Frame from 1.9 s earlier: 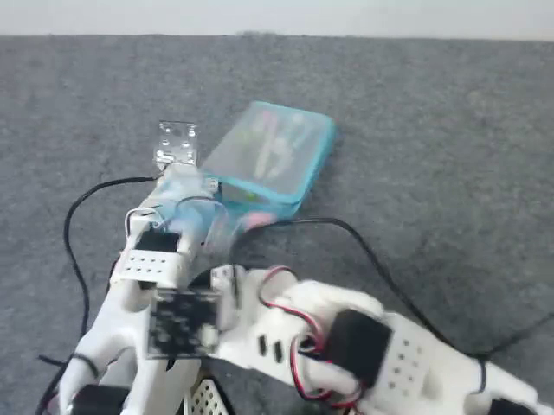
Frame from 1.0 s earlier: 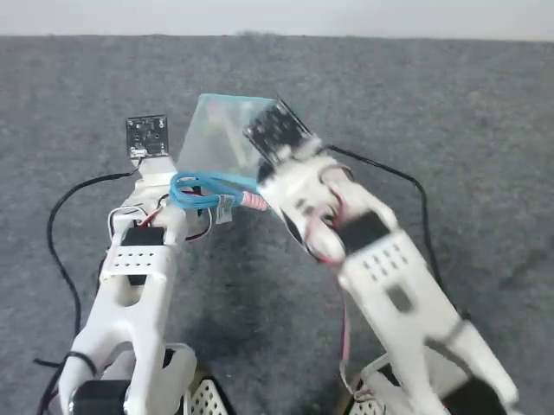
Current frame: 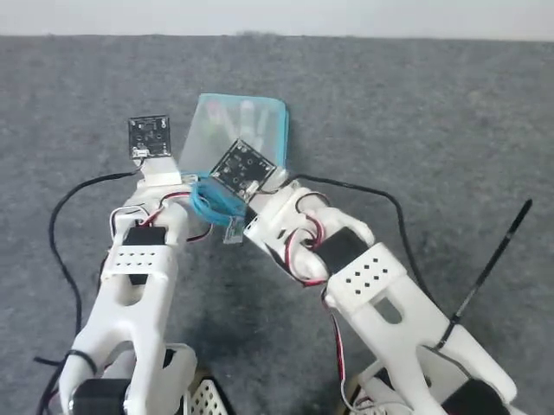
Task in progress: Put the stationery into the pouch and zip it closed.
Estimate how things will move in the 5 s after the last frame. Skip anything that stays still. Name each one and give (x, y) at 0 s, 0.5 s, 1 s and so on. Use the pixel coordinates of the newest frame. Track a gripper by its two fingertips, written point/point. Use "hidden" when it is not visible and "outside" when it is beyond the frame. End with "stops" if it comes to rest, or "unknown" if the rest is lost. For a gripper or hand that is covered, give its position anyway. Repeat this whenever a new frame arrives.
translucent mesh pouch with blue zipper: (235, 149) (236, 149) (237, 150) (237, 150) (239, 149) (245, 151) (237, 160) (248, 164) (249, 168) (250, 165) (250, 163)
left gripper: (187, 170)/(194, 170) (188, 170)/(195, 170) (188, 170)/(195, 170) (188, 170)/(195, 170) (190, 171)/(197, 171) (197, 173)/(203, 174) (192, 180)/(199, 182) (194, 179)/(201, 181) (198, 182)/(205, 184) stops
right gripper: (259, 195)/(248, 206) (295, 203)/(285, 212) (299, 203)/(289, 210) (287, 200)/(277, 207) (272, 197)/(262, 204) (250, 192)/(239, 201) (248, 192)/(238, 201) (237, 203)/(228, 213) (269, 188)/(235, 230) (292, 180)/(253, 228) (298, 171)/(266, 209)

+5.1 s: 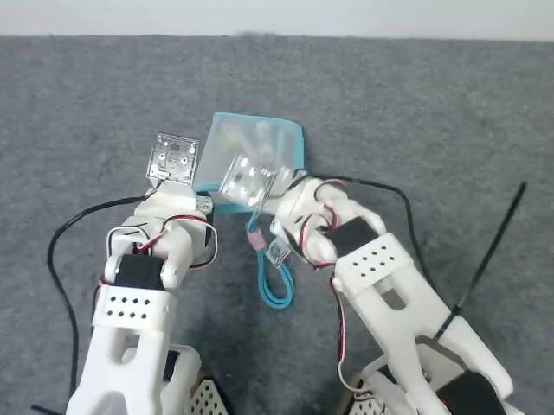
translucent mesh pouch with blue zipper: (250, 163) (244, 161) (238, 159) (234, 158) (230, 156) (235, 165) (235, 162) (258, 156) (277, 147) (284, 151) (299, 163)
left gripper: (200, 182)/(207, 184) (187, 180)/(208, 181) (187, 182)/(218, 185) (205, 191)/(240, 199) (224, 199)/(263, 213) (227, 201)/(251, 207) (211, 194)/(223, 197) (202, 191)/(212, 195) (196, 188)/(206, 192) (195, 193)/(213, 198) (191, 211)/(231, 216)
right gripper: (299, 169)/(268, 204) (282, 169)/(266, 187) (270, 169)/(262, 176) (266, 167)/(258, 174) (261, 165)/(254, 173) (264, 179)/(256, 187) (267, 179)/(260, 187) (294, 172)/(287, 179) (312, 162)/(304, 168) (317, 168)/(306, 175) (322, 186)/(301, 199)

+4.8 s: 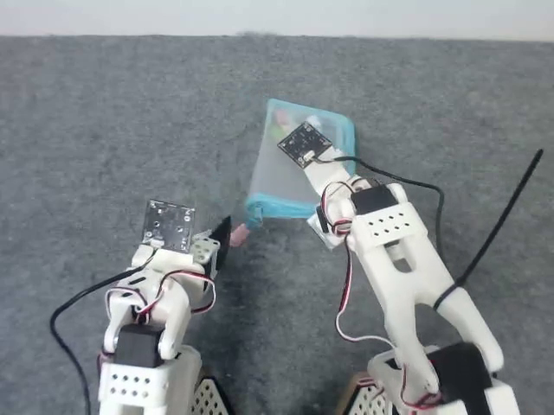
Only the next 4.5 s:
translucent mesh pouch with blue zipper: (301, 163) (297, 163) (294, 176) stops
left gripper: (190, 210)/(230, 216) (192, 212)/(233, 217) (164, 210)/(208, 207) (164, 210)/(208, 207) (154, 213)/(193, 209) (143, 215)/(177, 211) (151, 227)/(179, 225) (171, 250)/(187, 252) (175, 255)/(189, 258) (175, 255)/(189, 258)
right gripper: (324, 186)/(306, 197) (319, 185)/(293, 201) (340, 190)/(303, 217) (410, 201)/(392, 207) (408, 225)/(392, 229) (406, 248)/(392, 251) (401, 261)/(390, 264) (398, 274)/(389, 277) stops

